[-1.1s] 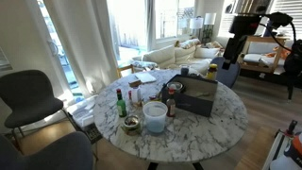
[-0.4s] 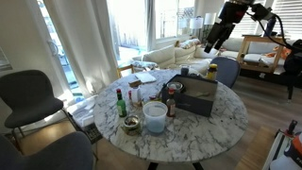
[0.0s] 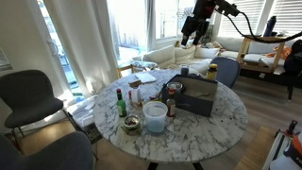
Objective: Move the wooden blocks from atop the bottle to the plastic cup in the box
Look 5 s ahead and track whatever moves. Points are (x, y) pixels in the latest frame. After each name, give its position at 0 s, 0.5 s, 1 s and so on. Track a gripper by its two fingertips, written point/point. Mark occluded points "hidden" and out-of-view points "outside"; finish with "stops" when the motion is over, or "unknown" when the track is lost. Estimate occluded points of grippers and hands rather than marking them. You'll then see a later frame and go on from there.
wooden blocks: (135, 83) (135, 83) (135, 83) (135, 83) (135, 83) (135, 83) (135, 83) (135, 83) (135, 83) (135, 80) (135, 76)
gripper: (194, 45)/(184, 46) (178, 61)/(167, 63) (167, 81)/(155, 84) (166, 78)/(154, 82) (153, 74)/(140, 74) (145, 73)/(131, 71) (140, 76)/(127, 71) (137, 80)/(128, 74) (140, 84)/(136, 78) (139, 85)/(138, 82) (136, 84)/(135, 83)

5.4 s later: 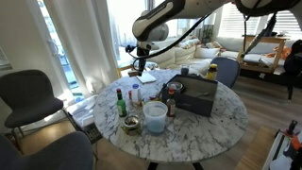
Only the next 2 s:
wooden blocks: (134, 74) (151, 75) (161, 82) (173, 79) (175, 82)
gripper: (140, 76)/(140, 74) (157, 77)/(158, 75) (166, 86)/(168, 84) (175, 81)/(177, 79) (179, 85)/(182, 84)

